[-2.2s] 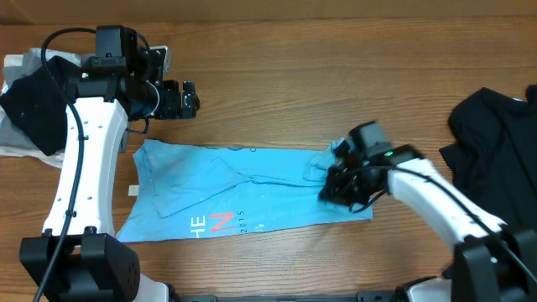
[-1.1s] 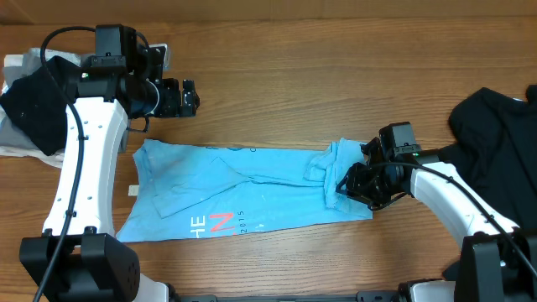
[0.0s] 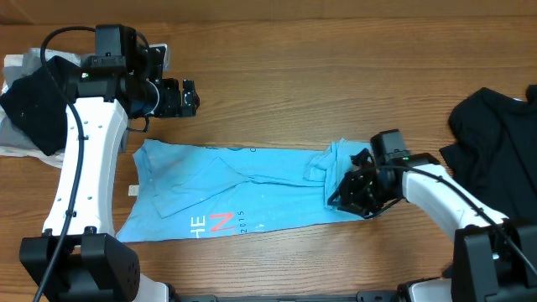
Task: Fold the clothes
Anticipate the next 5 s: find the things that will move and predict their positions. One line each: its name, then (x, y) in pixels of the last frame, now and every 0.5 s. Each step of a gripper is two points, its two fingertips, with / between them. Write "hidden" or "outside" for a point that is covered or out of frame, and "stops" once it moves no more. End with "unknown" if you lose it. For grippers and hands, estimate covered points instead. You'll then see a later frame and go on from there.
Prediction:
light blue t-shirt: (243, 190) (243, 190) (243, 190) (243, 190) (243, 190) (243, 190) (244, 190) (281, 189) (281, 190) (274, 190) (270, 190)
robot's right gripper: (328, 204)/(335, 207) (322, 196)/(342, 203) (357, 168)/(396, 181) (361, 167)/(390, 182) (351, 180)/(371, 193) (347, 187)/(356, 193) (360, 193)/(361, 193) (400, 179)/(400, 179) (380, 172)/(380, 172) (345, 177)/(345, 177) (316, 182)/(334, 182)

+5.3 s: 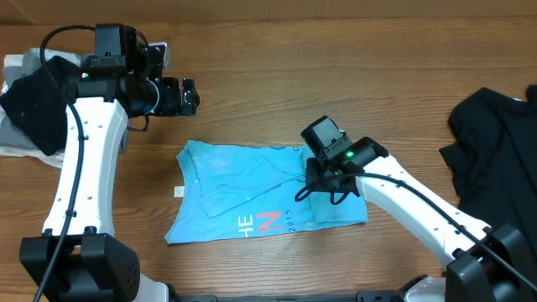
robot's left gripper: (157, 103)/(197, 100) (157, 103)/(197, 100) (157, 103)/(197, 100) (157, 103)/(197, 100) (157, 103)/(197, 100) (157, 102)/(197, 99) (157, 102)/(197, 99) (157, 103)/(197, 99) (156, 101)/(197, 98) (163, 108)/(201, 104) (165, 115)/(203, 110)
robot's right gripper: (315, 180)/(328, 181) (317, 163)/(318, 163) (310, 171)/(310, 171) (317, 147)/(318, 147) (327, 147)/(328, 148) (316, 163)/(317, 163) (302, 165)/(307, 168) (306, 173)/(311, 175) (313, 183)/(320, 185) (308, 211)/(318, 215) (309, 192)/(321, 196)

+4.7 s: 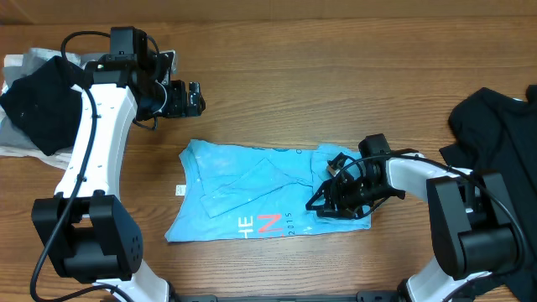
light blue t-shirt: (269, 191) (269, 191) (269, 191) (269, 191) (270, 191) (271, 192) (270, 193) (248, 190) (222, 183) (237, 181) (254, 185)
robot's left gripper: (166, 110)/(203, 105) (157, 124)/(194, 116) (161, 155)/(187, 140) (174, 188)/(198, 172) (181, 187)/(204, 171) (204, 182)/(226, 172) (216, 182)/(216, 181) (179, 185)/(179, 184) (156, 151)/(156, 151) (217, 145)/(217, 145) (253, 147)/(259, 148)
robot's right gripper: (308, 209)/(318, 214) (315, 171)/(331, 175) (316, 147)/(336, 148) (317, 146)/(339, 148) (316, 145)/(340, 146) (315, 145)/(341, 146) (316, 146)/(341, 148) (316, 146)/(343, 148) (322, 143)/(355, 146) (355, 136)/(389, 146) (361, 139)/(395, 150)

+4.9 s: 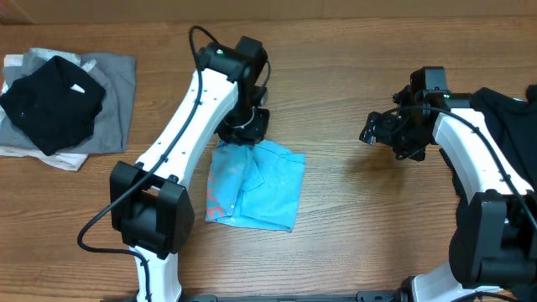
robot's left gripper: (248, 145)/(254, 146) (245, 164)/(246, 165) (266, 156)/(270, 157) (270, 156)/(288, 160) (271, 151)/(289, 155) (202, 148)/(229, 145) (236, 171)/(258, 168) (231, 167)/(255, 164) (238, 165)/(255, 163) (257, 169)/(257, 169) (281, 189)/(281, 189)

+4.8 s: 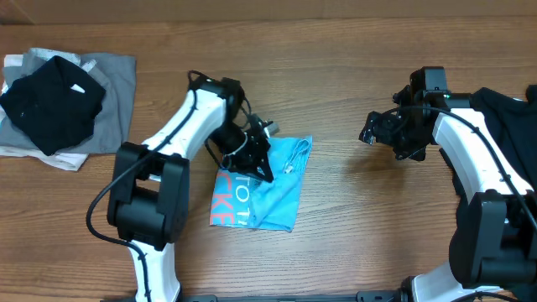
robot's left gripper: (271, 179)/(271, 179) (289, 199)/(295, 199) (288, 190)/(301, 194) (232, 152)/(262, 152) (166, 150)/(199, 134) (139, 148)/(181, 134) (148, 184)/(187, 168) (150, 181)/(187, 162) (151, 182)/(189, 165) (160, 184)/(196, 167) (161, 173)/(197, 159)
robot's right gripper: (361, 138)/(395, 150) (361, 137)/(395, 148) (361, 137)/(395, 148) (360, 138)/(396, 150) (360, 136)/(395, 148) (360, 131)/(395, 142) (360, 126)/(395, 137) stops

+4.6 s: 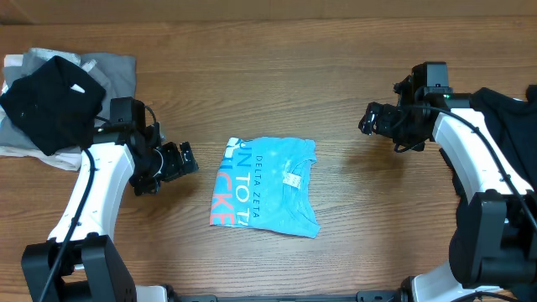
light blue t-shirt: (265, 185) (265, 185) (265, 185) (265, 185) (265, 185) (264, 185) (248, 165) (215, 141) (176, 127) (152, 117) (133, 114)
robot's left gripper: (160, 183)/(196, 167) (166, 175)/(200, 161) (182, 181)/(213, 169) (210, 167)/(230, 157) (230, 173)/(247, 164) (235, 172)/(238, 171) (230, 153)/(230, 153) (179, 125)/(180, 125) (144, 111)/(145, 111) (119, 95)/(120, 95) (102, 94)/(104, 94)
robot's right gripper: (360, 127)/(395, 138) (360, 126)/(395, 137) (360, 125)/(394, 137) (360, 125)/(394, 136) (359, 124)/(393, 136) (359, 125)/(393, 137) (359, 126)/(393, 138) (359, 134)/(393, 147) stops

